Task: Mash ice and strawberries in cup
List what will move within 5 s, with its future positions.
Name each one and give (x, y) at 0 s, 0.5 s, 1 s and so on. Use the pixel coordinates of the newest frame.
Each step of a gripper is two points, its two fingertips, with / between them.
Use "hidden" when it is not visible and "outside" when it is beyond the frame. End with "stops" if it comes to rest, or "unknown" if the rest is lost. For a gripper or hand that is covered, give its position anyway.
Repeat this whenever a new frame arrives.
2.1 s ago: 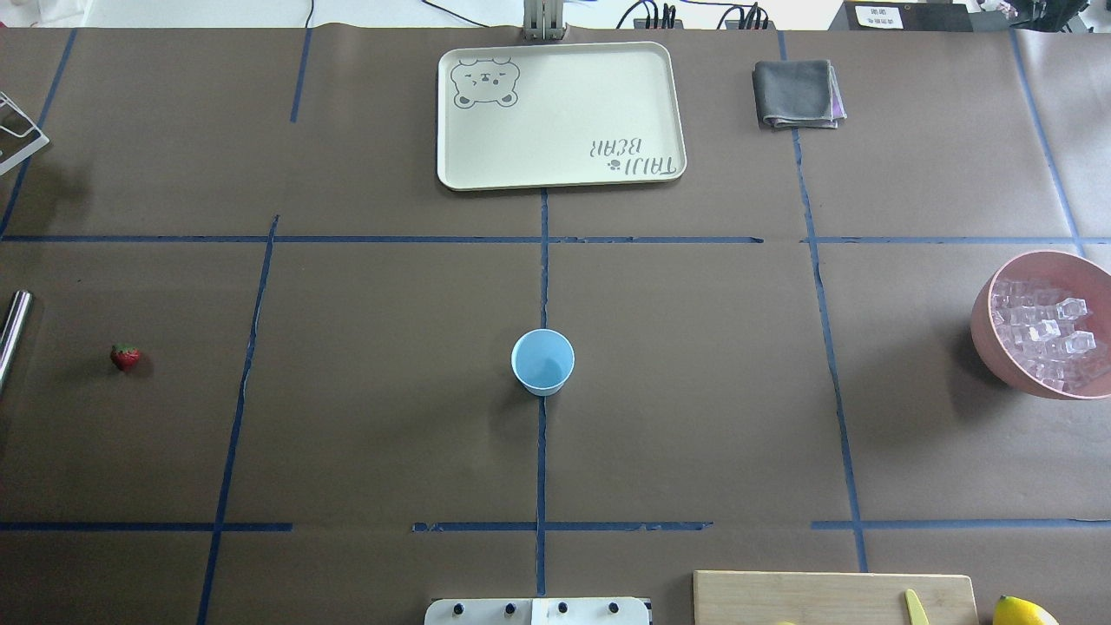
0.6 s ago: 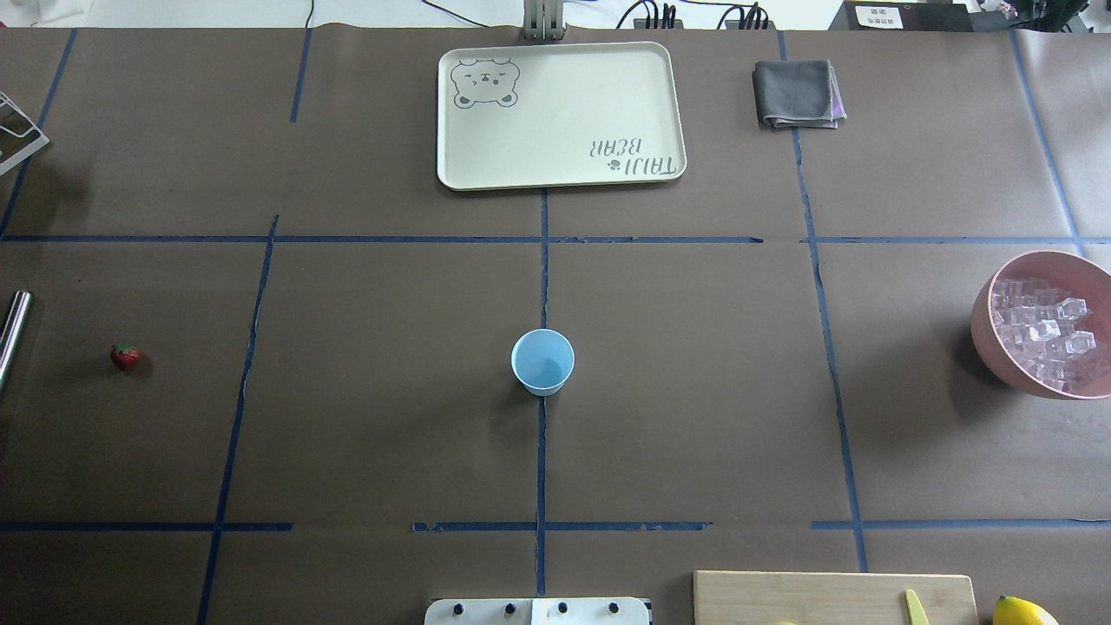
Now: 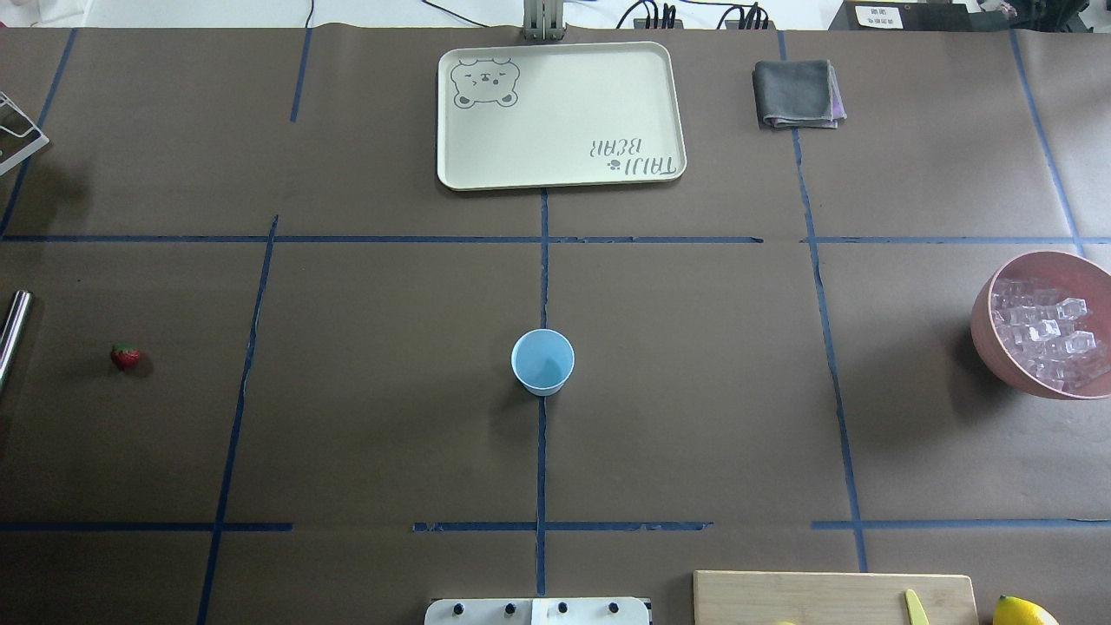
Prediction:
clear ice cube 1: (1073, 309) (1073, 309) (1073, 309) (1073, 309) (1073, 309) (1073, 309) (1073, 309) (1073, 309) (1072, 299) (1060, 238) (1049, 177)
robot's right gripper: outside (1093, 270)/outside (1077, 288)/outside (1066, 290)/(1109, 288) (1057, 297)/(1101, 295) (1053, 304)/(1097, 302) (1052, 307)/(1096, 306) (1052, 313)/(1095, 311) (1058, 312)/(1080, 311) (1094, 263)/outside (1068, 179)/(1087, 178)

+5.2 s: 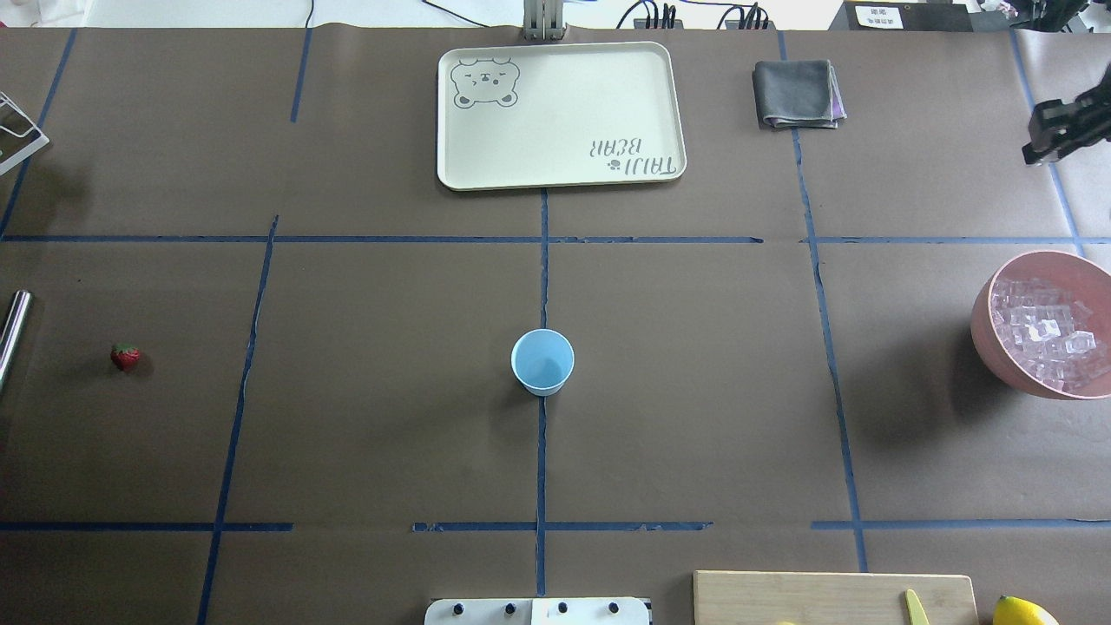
clear ice cube 1: (1045, 158) (854, 175) (699, 255) (579, 326) (554, 346) (544, 355) (540, 361) stops
robot's right gripper: (1021, 159)/(1040, 157) (826, 176)/(846, 174) (677, 258)/(695, 258) (571, 326)/(589, 326) (536, 346)/(554, 346) (537, 352)/(554, 352) (521, 351)/(570, 351) (509, 348)/(580, 347) (534, 303)/(608, 304) (682, 234)/(758, 239) (862, 230)/(941, 229)

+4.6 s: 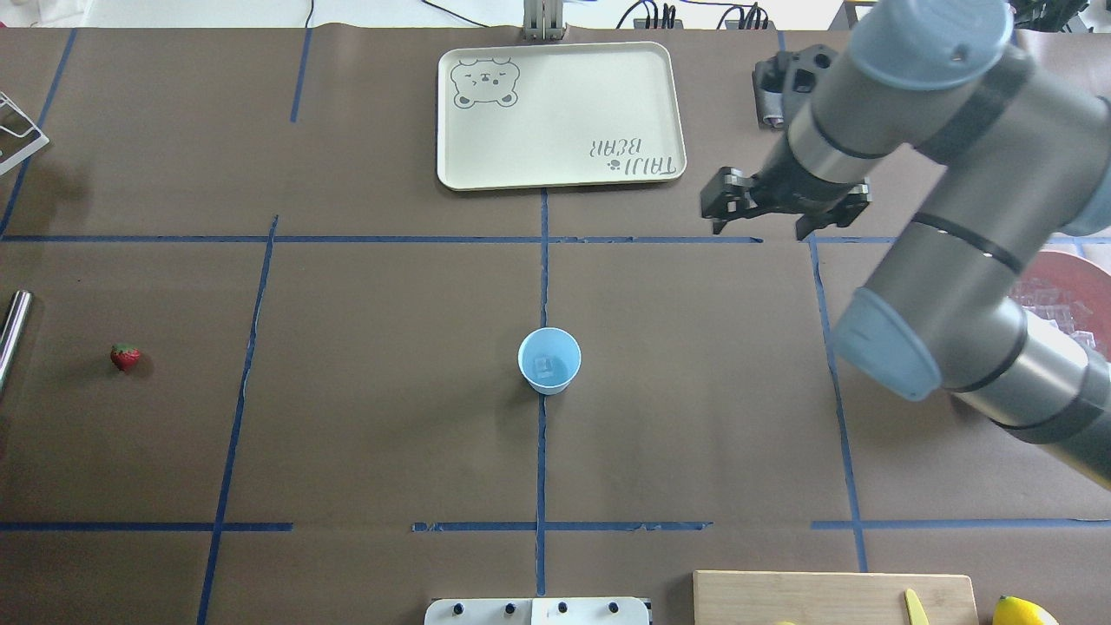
robot's right gripper: (715, 230)/(791, 235) (894, 231)/(973, 228) (1042, 256)/outside (1090, 278)/outside (1098, 293)/outside (1079, 322)/outside (1080, 335)/outside (1071, 344)/(1109, 342) (1067, 349)/(1105, 347) (1065, 352)/(1102, 349) (1068, 348)/(1088, 347)

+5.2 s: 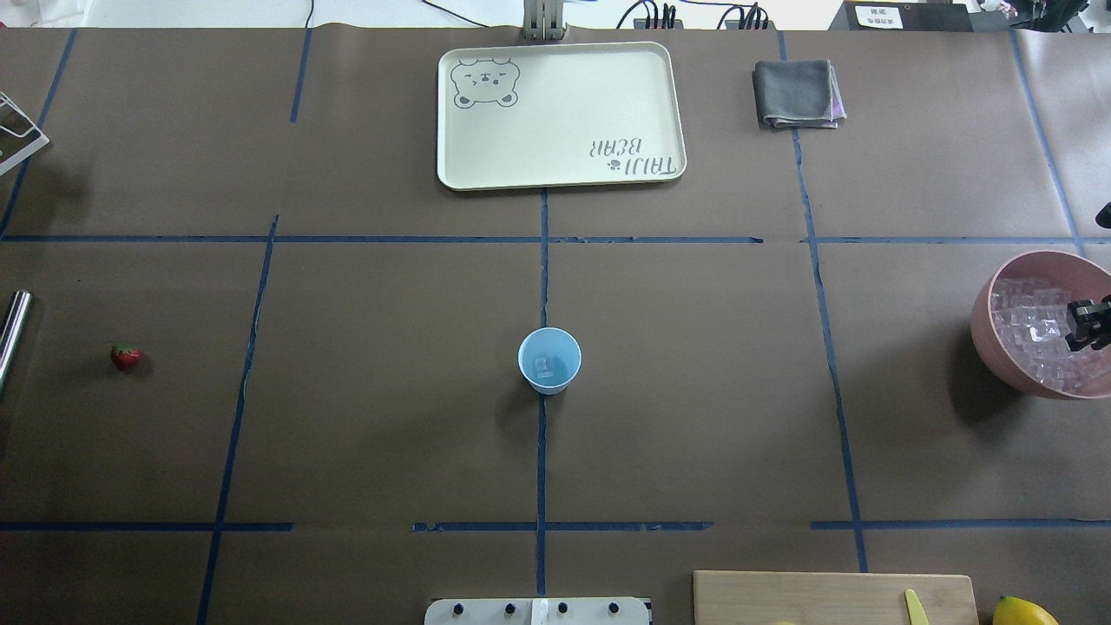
clear ice cube 2: (1083, 345) (1105, 327) (1001, 258) (793, 248) (628, 297) (556, 344) (551, 354) (541, 356) (550, 365) stops
robot's right gripper: (1072, 346)/(1089, 345) (1109, 330)/outside (988, 250)/(1006, 249) (777, 248)/(795, 247) (596, 305)/(614, 307) (546, 352)/(563, 353) (542, 359)/(559, 360) (536, 357)/(564, 360) (527, 355)/(571, 358) (521, 344)/(575, 349) (583, 279)/(660, 289)

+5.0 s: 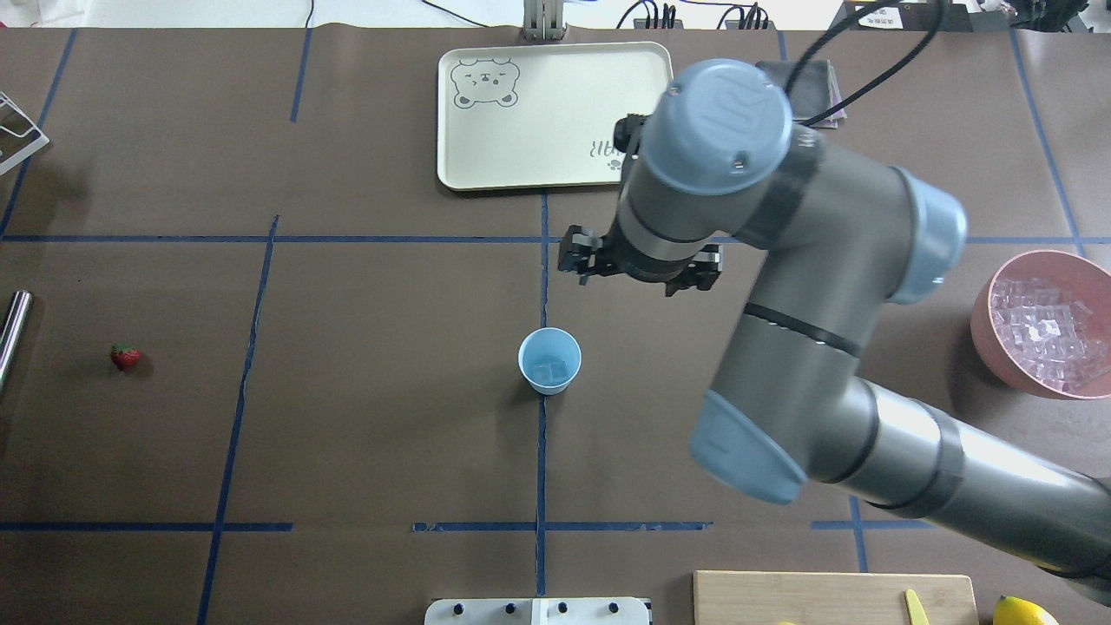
clear ice cube 3: (1043, 330) hidden (1043, 330) (1043, 330) (1043, 330) (1043, 330) (1043, 330) (1043, 330) (1044, 331) (1046, 332) (1026, 304)
robot's right gripper: (587, 277)/(665, 288) (755, 244)/(837, 251) (908, 246)/(988, 249) (1004, 281)/(1078, 282) (1025, 297)/(1096, 299) (1026, 309)/(1091, 310) (1029, 321)/(1087, 322) (1020, 335)/(1072, 335) (1022, 339)/(1060, 339) (1035, 335)/(1051, 335) (1030, 312)/(1045, 312)

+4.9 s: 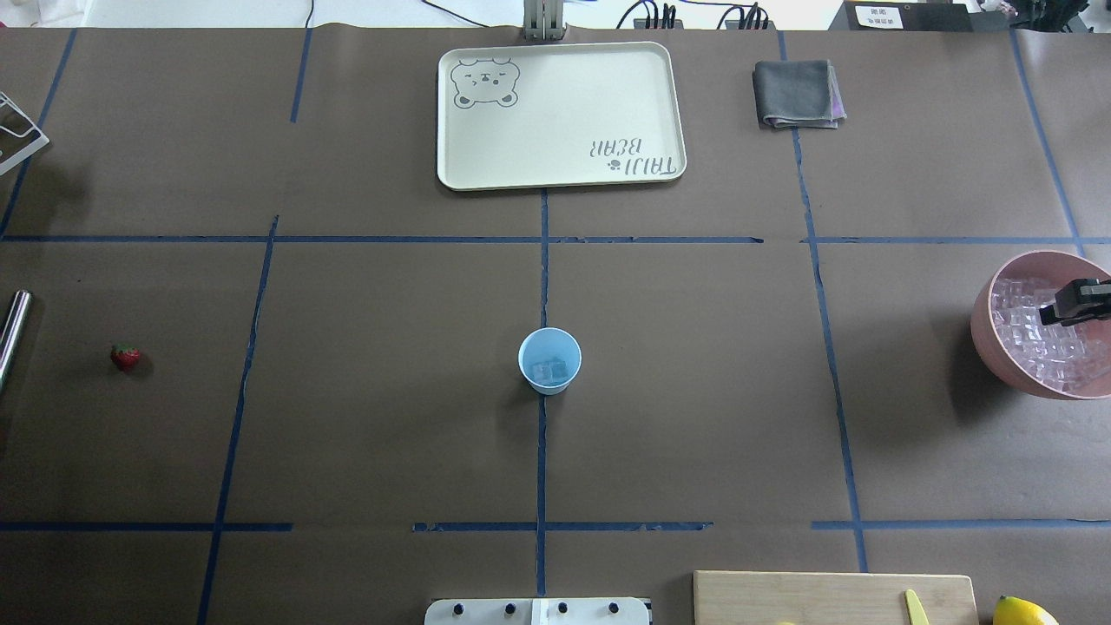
clear ice cube 3: (1050, 318) (955, 262) (786, 297) (646, 333) hidden hidden (544, 358) (550, 359) stops
robot's right gripper: (1039, 319)/(1055, 320) (942, 262)/(959, 262) (744, 286)/(762, 286) (616, 345)/(634, 345) (565, 367)/(583, 366) (540, 360)/(557, 359) (532, 357)/(549, 356) (533, 359)/(554, 358) (524, 360)/(569, 358) (510, 354)/(576, 351) (536, 292)/(610, 288)

